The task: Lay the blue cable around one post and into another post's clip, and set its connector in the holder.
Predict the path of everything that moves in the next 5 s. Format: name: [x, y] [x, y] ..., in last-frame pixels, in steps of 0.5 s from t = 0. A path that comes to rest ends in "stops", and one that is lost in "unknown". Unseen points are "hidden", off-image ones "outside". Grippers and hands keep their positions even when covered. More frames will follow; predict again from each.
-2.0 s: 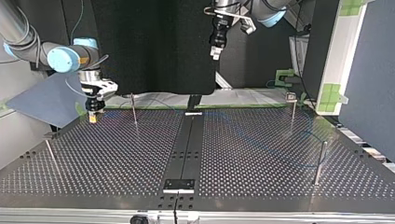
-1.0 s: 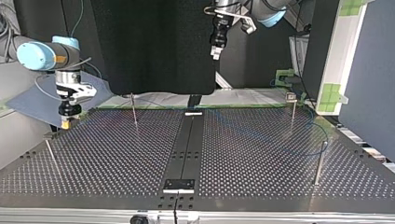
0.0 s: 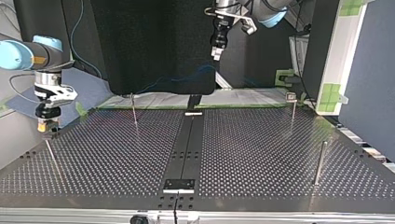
blue cable: [180, 79] [175, 72] [176, 75] [176, 79] stops
robot's left gripper: [215, 57] [216, 58] [217, 59] [218, 60] [219, 60] stops

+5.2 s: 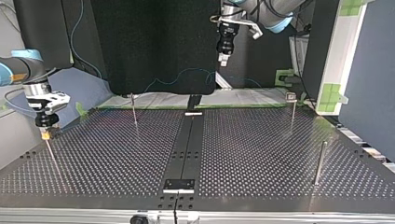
robot's left gripper: [222, 62] [223, 63] [223, 63] [223, 63] [223, 63] [223, 63] [223, 63] [222, 63] [222, 65] [216, 75] [210, 83]
robot's right gripper: [51, 133] [51, 133] [50, 132] [47, 132] [40, 130] [36, 121] [45, 105] [58, 103] [84, 98] [102, 92] [126, 85]

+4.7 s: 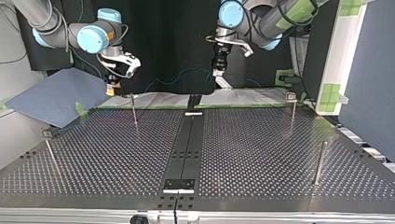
robot's left gripper: [216, 77] [207, 87] [199, 94] [191, 94] [185, 80] [185, 73] [186, 66] [181, 56] [181, 52] [179, 52] [180, 57]
robot's right gripper: [111, 89] [135, 84] [147, 78] stops

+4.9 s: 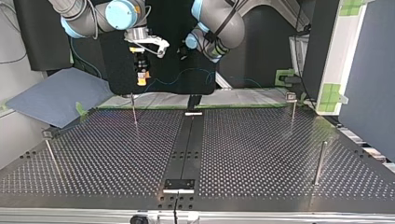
blue cable: [177, 79] [177, 79] [177, 79] [177, 79] [177, 79] [177, 79] [177, 79] [177, 79] [177, 78] [178, 80] [182, 91]
robot's left gripper: [180, 56] [176, 64] [176, 71] [165, 68] [157, 74] [159, 76] [153, 79] [152, 82] [151, 82] [153, 82] [168, 100]

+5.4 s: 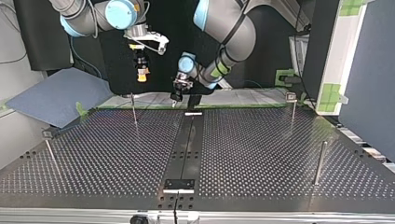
blue cable: [184, 99] [186, 100] [187, 100] [190, 102] [193, 106] [195, 108] [197, 108] [199, 109] [202, 110] [204, 111] [205, 110]
robot's left gripper: [174, 107] [179, 112] [186, 111] [198, 104] [204, 108] [210, 110] [216, 112] [224, 114] [235, 121] [242, 127] [250, 129]
robot's right gripper: [143, 74] [143, 75] [143, 75] [143, 75] [143, 74] [142, 75] [142, 75] [142, 75] [138, 76] [133, 77] [128, 78]

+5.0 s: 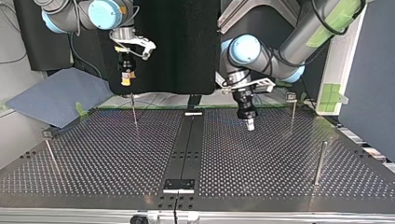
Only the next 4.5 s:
blue cable: [205, 110] [207, 111] [210, 111] [214, 111] [220, 110] [225, 108] [227, 106] [230, 113] [236, 115] [244, 117]
robot's left gripper: [250, 129] [260, 131] [271, 132] [279, 130] [293, 128] [309, 122] [315, 122] [309, 134] [322, 139] [338, 143]

